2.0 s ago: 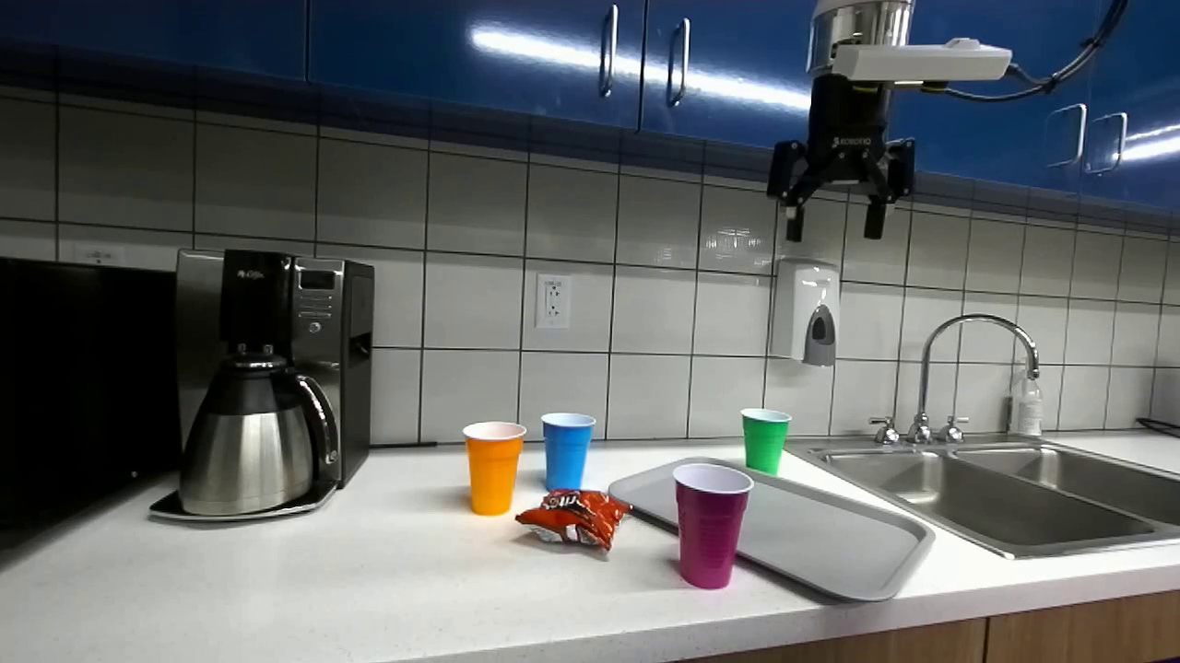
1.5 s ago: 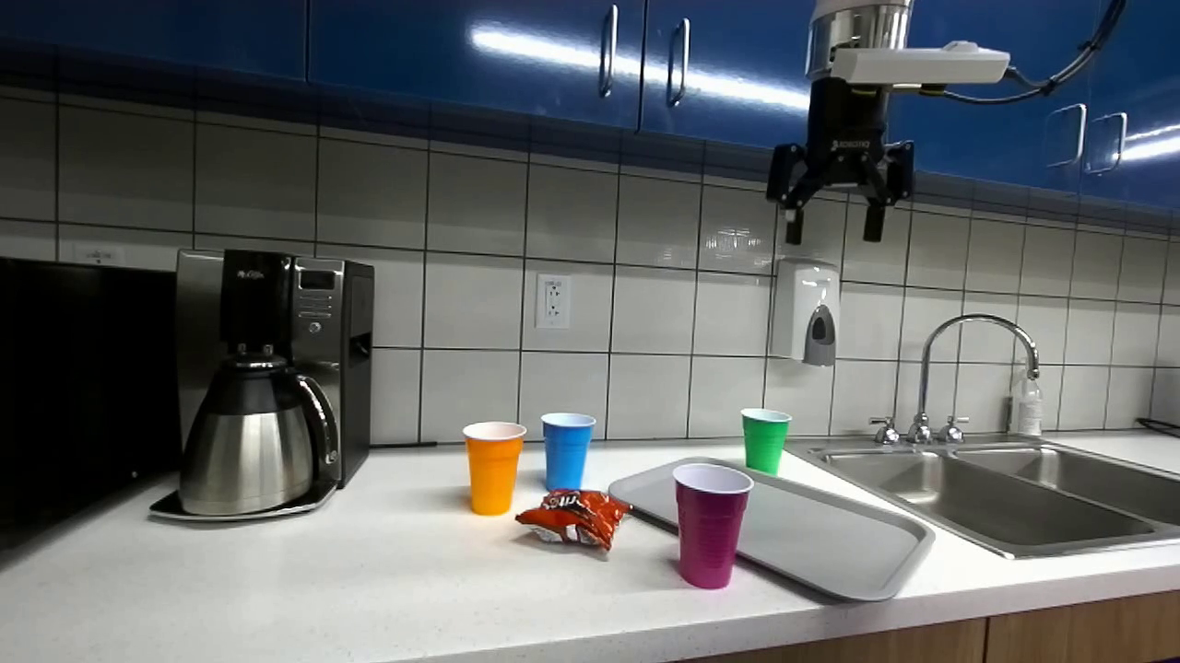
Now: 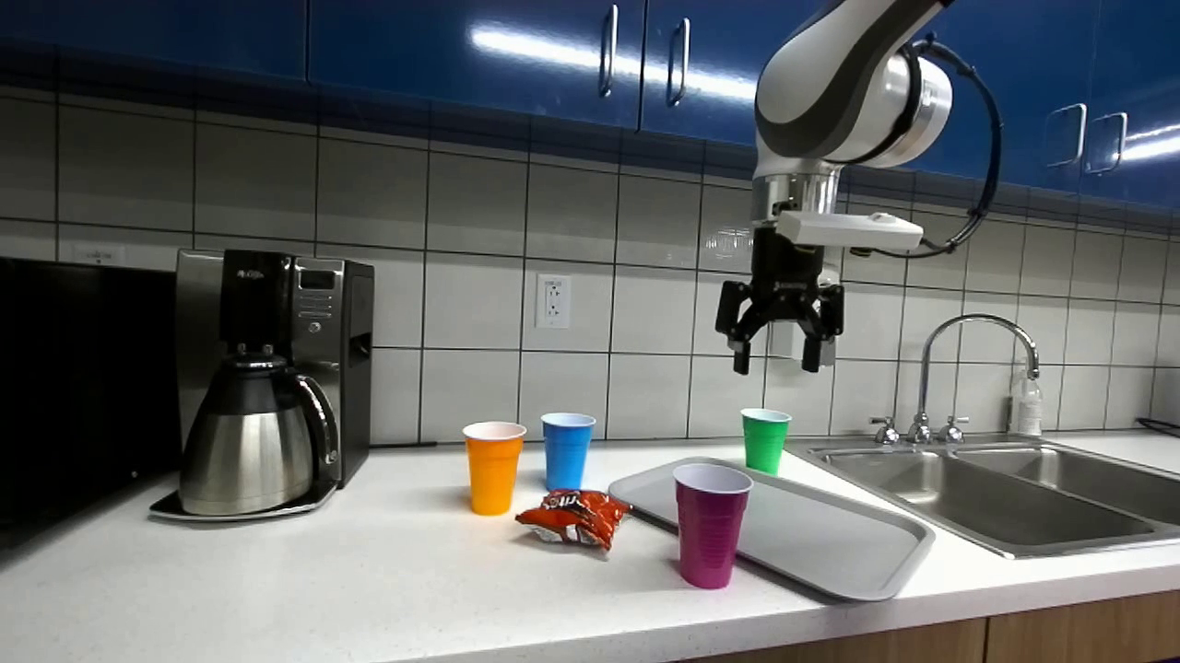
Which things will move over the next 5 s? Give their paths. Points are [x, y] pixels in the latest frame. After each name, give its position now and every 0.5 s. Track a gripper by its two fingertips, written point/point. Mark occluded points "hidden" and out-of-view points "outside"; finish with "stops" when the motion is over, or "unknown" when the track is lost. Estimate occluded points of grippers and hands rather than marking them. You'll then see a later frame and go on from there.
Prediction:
purple plastic cup: [710, 525] [710, 525] [710, 525] [710, 525] [710, 525] [710, 525] [710, 525] [706, 523] [689, 516] [696, 479] [728, 466]
gripper: [806, 370]/[745, 373] [783, 405]/[724, 409] [773, 442]/[714, 448] [773, 470]/[714, 477] [775, 487]/[716, 493] [772, 497]/[713, 504] [760, 500]/[710, 507] [740, 509]/[724, 511] [718, 510]/[717, 510] [719, 471]/[718, 471] [761, 444]/[759, 444]

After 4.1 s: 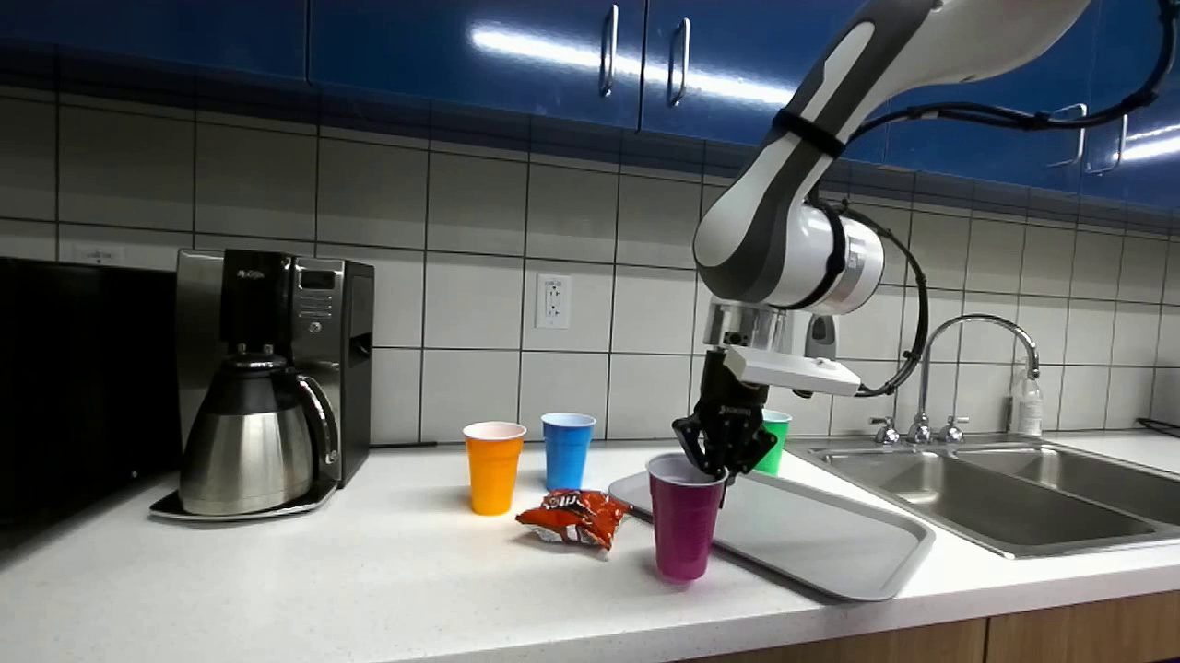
purple plastic cup: [684, 514] [701, 469] [737, 465] [772, 461] [785, 477] [798, 492] [808, 505] [809, 514] [815, 518] stops
gripper: [713, 505]/[712, 505] [729, 460]/[728, 460] [771, 445]/[769, 444] [799, 455]/[797, 455] [824, 469]/[823, 469] [831, 484]/[830, 484] [835, 494]/[834, 494] [835, 501]/[833, 501] [850, 499]/[817, 500] [851, 461]/[795, 461] [851, 433]/[796, 434]

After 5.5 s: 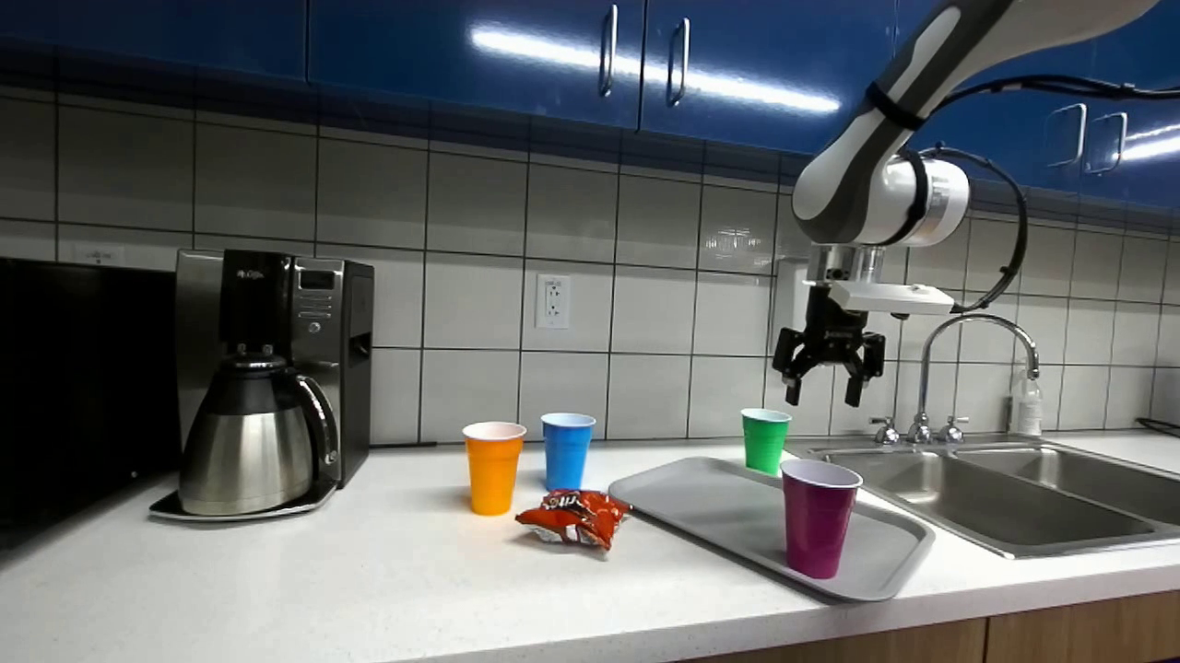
green plastic cup: [763, 440] [763, 440] [763, 440] [763, 440] [763, 440] [763, 440] [763, 440] [762, 440] [759, 439] [757, 428] [749, 420]
gripper: [849, 404]/[795, 405] [834, 397]/[782, 399] [807, 392]/[759, 394] [789, 397]/[745, 399] [775, 410]/[733, 413] [766, 416]/[725, 420] [760, 426]/[725, 429] [745, 426]/[734, 427] [743, 422]/[741, 423] [743, 411]/[741, 411] [733, 402]/[731, 402]

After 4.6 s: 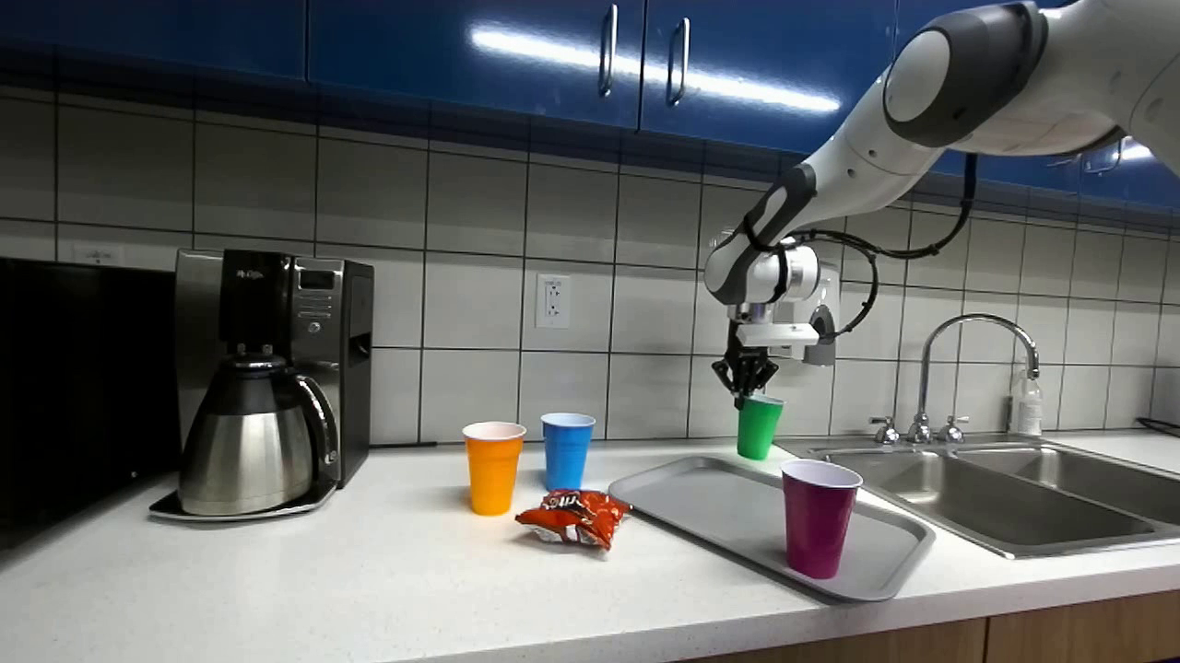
green plastic cup: [756, 425] [747, 419] [752, 423] [761, 439] [768, 445] [767, 453] stops
gripper: [742, 408]/[740, 408] [731, 401]/[729, 401] [738, 402]/[735, 402] [744, 420]/[742, 421] [750, 427]/[749, 427] [750, 433]/[748, 433] [751, 438]/[749, 438] [764, 434]/[744, 441] [768, 405]/[732, 416] [746, 396]/[709, 408] [708, 401]/[668, 411]

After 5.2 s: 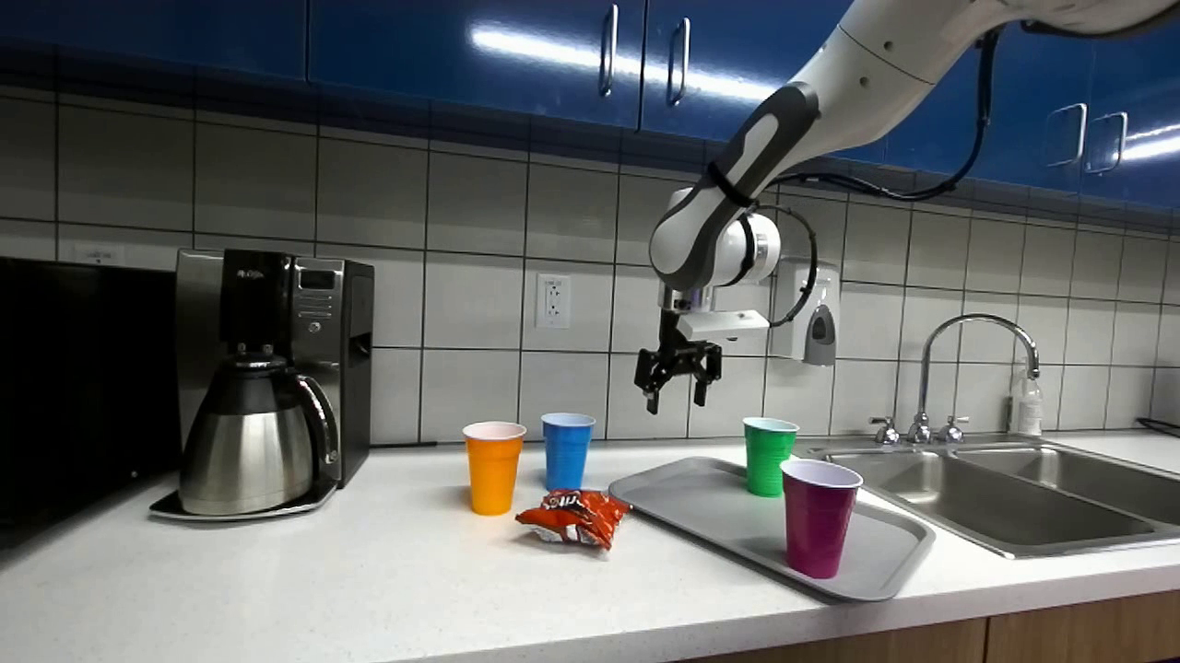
blue plastic cup: [566, 451] [566, 451] [566, 451] [566, 451] [566, 451] [570, 451] [575, 450] [585, 437] [598, 418] [626, 402] [664, 407]
gripper: [697, 404]/[656, 413] [669, 405]/[624, 411] [644, 404]/[598, 409] [633, 413]/[587, 418] [628, 424]/[581, 429] [619, 435]/[588, 439] [605, 435]/[600, 436] [605, 428]/[603, 429] [614, 407]/[612, 407] [651, 382]/[649, 382] [690, 386]/[688, 386]

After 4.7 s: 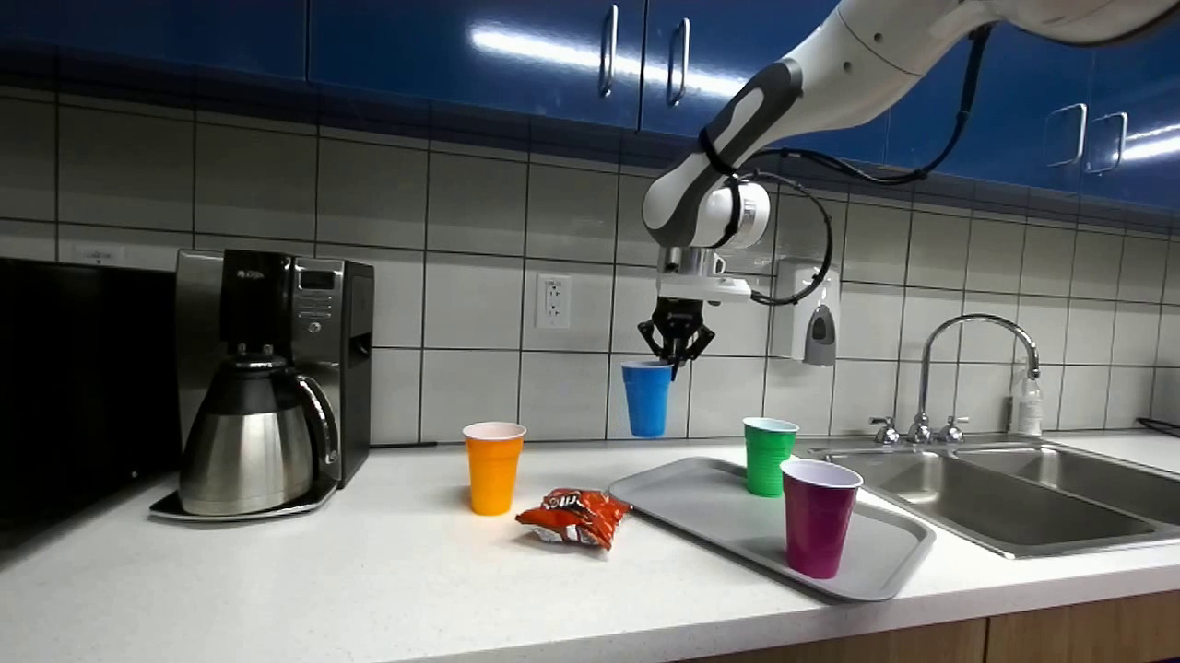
blue plastic cup: [647, 398] [678, 415] [699, 431] [700, 441] [700, 450] [692, 454] [684, 452] stops
gripper: [671, 380]/[668, 380] [703, 396]/[701, 396] [723, 411]/[721, 411] [727, 423]/[725, 423] [724, 430]/[722, 430] [716, 434]/[714, 434] [707, 429]/[705, 429] [701, 433]/[699, 433] [703, 434]/[693, 435] [715, 431]/[681, 433] [719, 421]/[675, 424]

